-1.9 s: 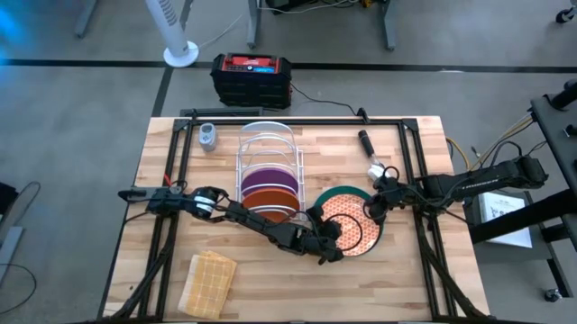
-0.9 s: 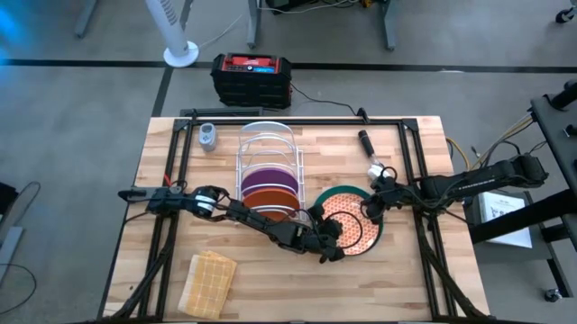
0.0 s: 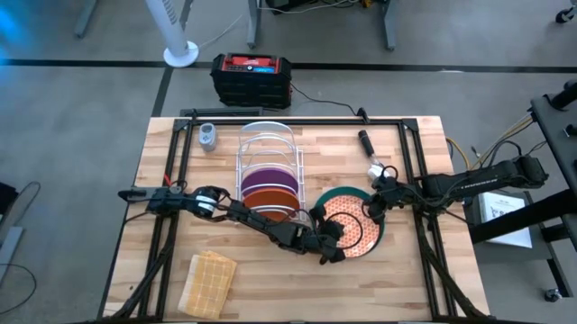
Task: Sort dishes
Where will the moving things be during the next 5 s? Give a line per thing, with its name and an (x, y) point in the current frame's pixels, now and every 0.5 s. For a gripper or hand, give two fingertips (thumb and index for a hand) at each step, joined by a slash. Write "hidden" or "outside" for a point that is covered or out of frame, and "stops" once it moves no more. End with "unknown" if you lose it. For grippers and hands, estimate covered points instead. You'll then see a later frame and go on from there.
robot's left gripper: (343, 224)/(343, 224) (343, 225)/(343, 225) (343, 224)/(343, 224) (344, 223)/(344, 223) (345, 223)/(345, 223) (345, 222)/(345, 222) (346, 218)/(346, 218) (346, 217)/(346, 217) (348, 217)/(348, 217) stops

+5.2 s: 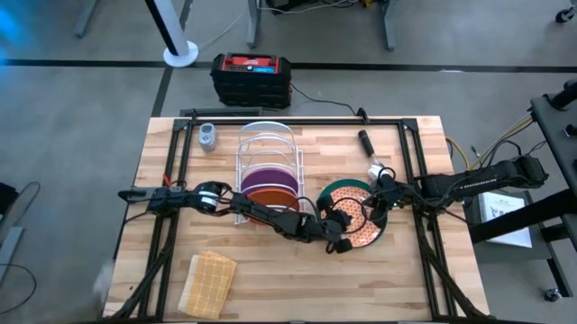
orange patterned plate: (351, 216) (351, 216) (352, 216) (352, 216) (352, 216) (351, 218) (348, 220) (345, 222) (342, 224) stops
green plate: (352, 213) (352, 213) (352, 213) (352, 213) (352, 213) (351, 215) (349, 217) (347, 219) (344, 221) stops
clear glass plate: (353, 217) (353, 217) (353, 217) (353, 217) (353, 217) (352, 218) (350, 220) (347, 222) (344, 224) stops
passerby's hand: outside (41, 186)/(45, 194) (30, 95)/(27, 103) outside outside outside outside outside outside outside outside
robot's left gripper: (352, 217)/(352, 217) (350, 217)/(350, 217) (347, 219)/(347, 219) (332, 221)/(332, 221) (332, 221)/(332, 221) (334, 221)/(334, 221) (335, 218)/(335, 218) (336, 216)/(336, 216) (340, 212)/(340, 212) (343, 211)/(343, 211) (330, 220)/(330, 220)
robot's right gripper: (363, 204)/(363, 204) (363, 204)/(363, 204) (370, 187)/(370, 186) (368, 198)/(373, 191) (364, 206)/(369, 199) (362, 204)/(365, 200) (362, 199)/(362, 199) (363, 204)/(363, 204) (362, 203)/(362, 203) (363, 202)/(363, 202) (361, 210)/(361, 210)

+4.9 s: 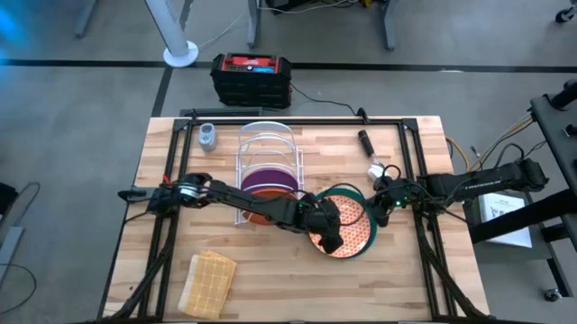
orange patterned plate: (339, 226) (339, 226) (340, 225) (344, 224) (348, 222) (352, 221) stops
clear glass plate: (341, 226) (341, 226) (343, 226) (346, 225) (349, 223) (352, 221) stops
robot's left gripper: (333, 220)/(333, 220) (327, 213)/(327, 213) (326, 214)/(326, 214) (327, 214)/(327, 214) (331, 213)/(331, 213) (344, 211)/(344, 211) (334, 212)/(334, 212) (331, 215)/(331, 215) (329, 210)/(329, 210) (331, 208)/(331, 208) (337, 210)/(337, 210)
robot's right gripper: (362, 206)/(362, 206) (356, 217)/(356, 217) (359, 219)/(359, 219) (368, 217)/(368, 217) (369, 218)/(369, 218) (374, 223)/(374, 223) (374, 217)/(374, 217) (372, 213)/(372, 213) (369, 215)/(369, 215) (370, 217)/(370, 217) (359, 212)/(359, 212)

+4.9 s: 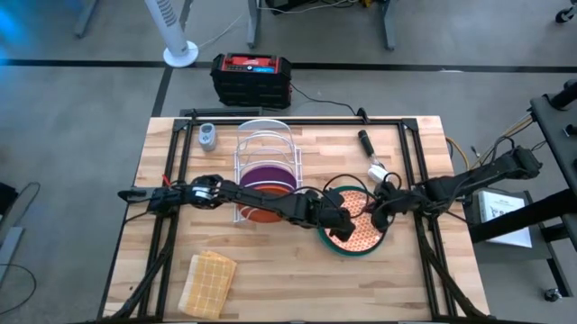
orange patterned plate: (354, 221) (356, 226) (358, 231) stops
green plate: (352, 221) (353, 226) (355, 231) (357, 237) stops
clear glass plate: (355, 221) (357, 226) (359, 232) (361, 237) stops
robot's left gripper: (337, 212)/(337, 212) (338, 211)/(338, 211) (339, 221)/(339, 221) (338, 227)/(338, 227) (332, 222)/(332, 222) (334, 219)/(334, 220) (331, 218)/(338, 222) (331, 219)/(338, 224) (334, 217)/(341, 221) (338, 211)/(344, 215) (340, 211)/(346, 215)
robot's right gripper: (363, 210)/(363, 210) (362, 225)/(362, 225) (371, 245)/(371, 245) (368, 242)/(368, 242) (374, 239)/(374, 239) (374, 234)/(374, 234) (373, 234)/(373, 234) (370, 234)/(370, 234) (369, 233)/(369, 233) (366, 232)/(366, 232) (364, 228)/(364, 228)

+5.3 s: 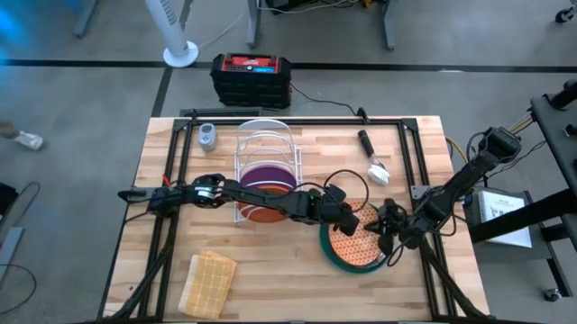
passerby's hand: outside outside outside (70, 148)/(80, 147) (32, 299)/(44, 298) outside outside outside outside outside outside
robot's left gripper: (340, 212)/(346, 216) (341, 213)/(342, 214) (344, 212)/(344, 213) (343, 209)/(343, 209) (345, 209)/(345, 210) (345, 208)/(346, 208) (348, 208)/(348, 208) (347, 205)/(347, 205) (352, 206)/(352, 206) (358, 208)/(358, 208) (362, 209)/(362, 210)
robot's right gripper: (364, 226)/(364, 226) (363, 224)/(363, 224) (365, 224)/(365, 224) (372, 222)/(372, 222) (377, 218)/(378, 211) (379, 214)/(382, 202) (379, 215)/(382, 202) (379, 216)/(382, 201) (380, 213)/(382, 198) (380, 222)/(381, 206) (376, 227)/(375, 212)

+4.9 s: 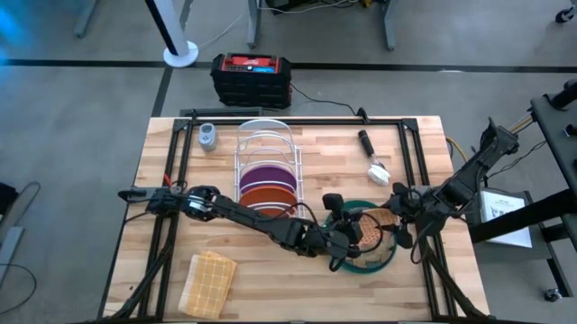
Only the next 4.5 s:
orange patterned plate: (363, 229) (363, 227) (363, 225) (363, 226) (365, 227) (366, 219) (359, 204) (348, 181) (330, 164) (311, 150)
robot's left gripper: (361, 209)/(361, 210) (364, 210)/(364, 211) (364, 211)/(364, 211) (365, 210)/(365, 211) (362, 203)/(366, 212) (353, 203)/(357, 214) (324, 196)/(329, 206) (291, 189)/(299, 197) (271, 164)/(278, 172) (243, 159)/(250, 169)
robot's right gripper: (377, 227)/(376, 211) (374, 227)/(373, 215) (372, 223)/(372, 217) (373, 220)/(372, 219) (374, 220)/(374, 219) (374, 214)/(374, 213) (372, 200)/(373, 198) (361, 178)/(361, 176) (341, 156)/(341, 154) (322, 147)/(323, 146)

